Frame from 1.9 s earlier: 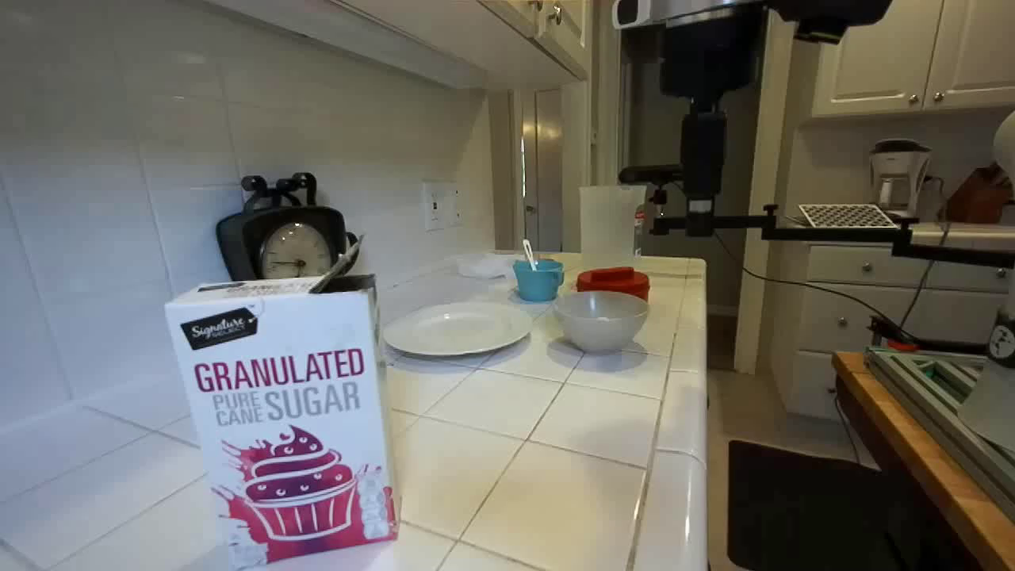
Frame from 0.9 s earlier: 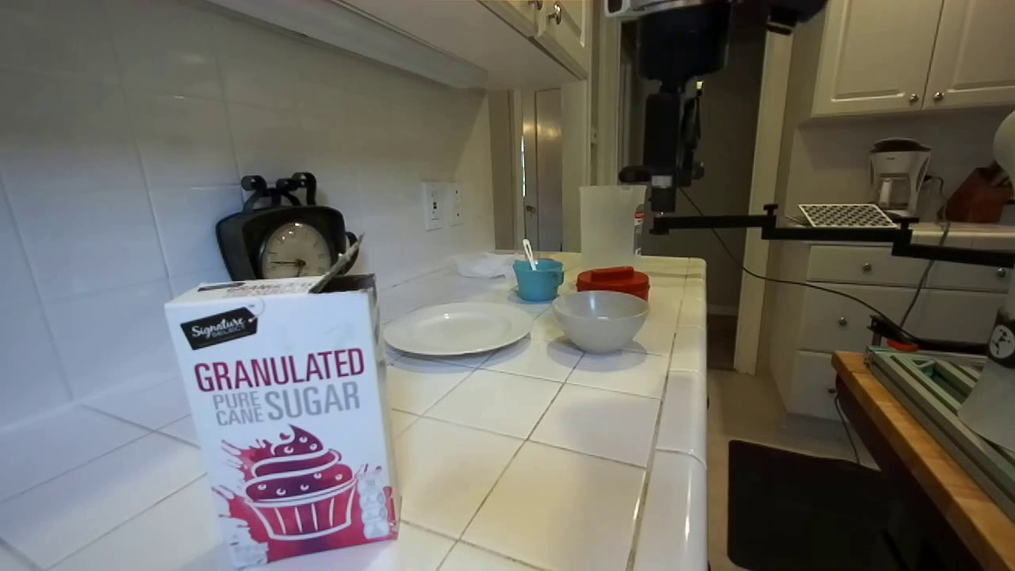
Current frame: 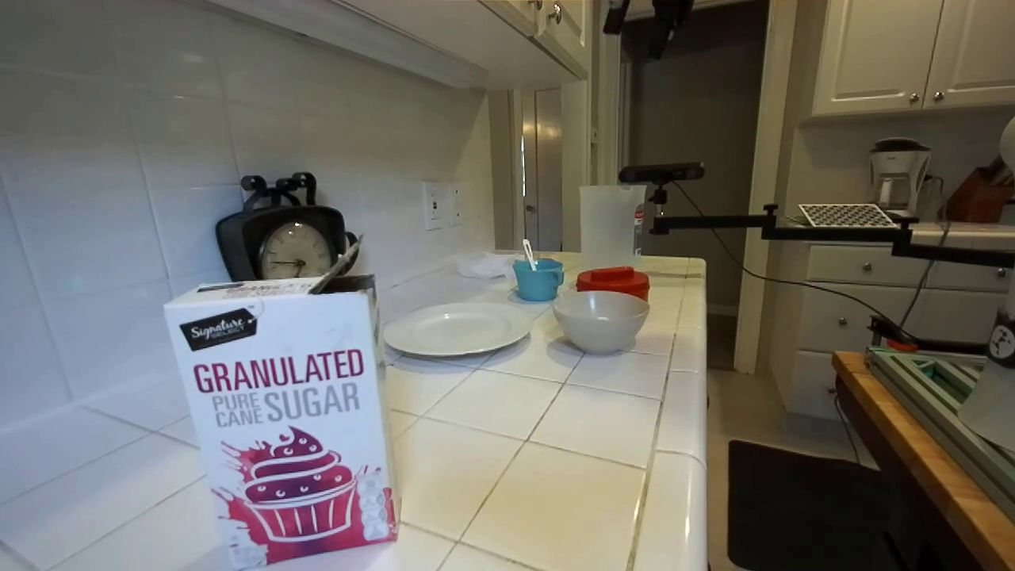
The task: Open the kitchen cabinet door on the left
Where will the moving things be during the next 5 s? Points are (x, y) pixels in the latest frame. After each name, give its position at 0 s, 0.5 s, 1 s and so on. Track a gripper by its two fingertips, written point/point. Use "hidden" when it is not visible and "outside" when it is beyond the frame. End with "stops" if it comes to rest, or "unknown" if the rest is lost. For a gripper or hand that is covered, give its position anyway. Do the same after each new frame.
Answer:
black robot gripper: (611, 33)/(653, 59) (596, 2)/(633, 27) outside outside outside outside outside outside (557, 0)/(566, 5) (548, 0)/(561, 5) (544, 2)/(557, 5)

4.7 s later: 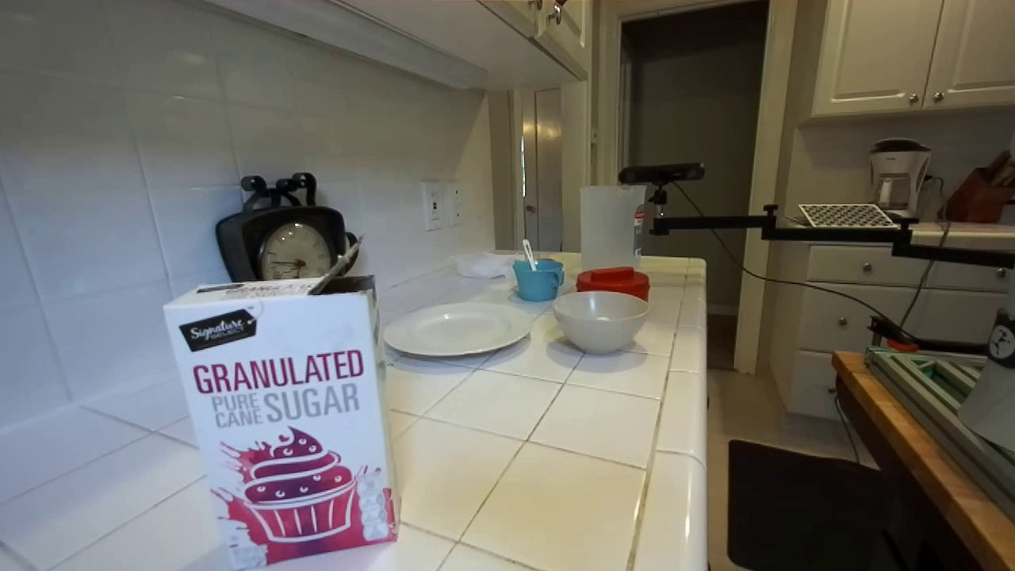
white cabinet door: (512, 11) (512, 11) (512, 11) (512, 11) (512, 11) (512, 11) (512, 11) (515, 11) (532, 10) (560, 7) hidden

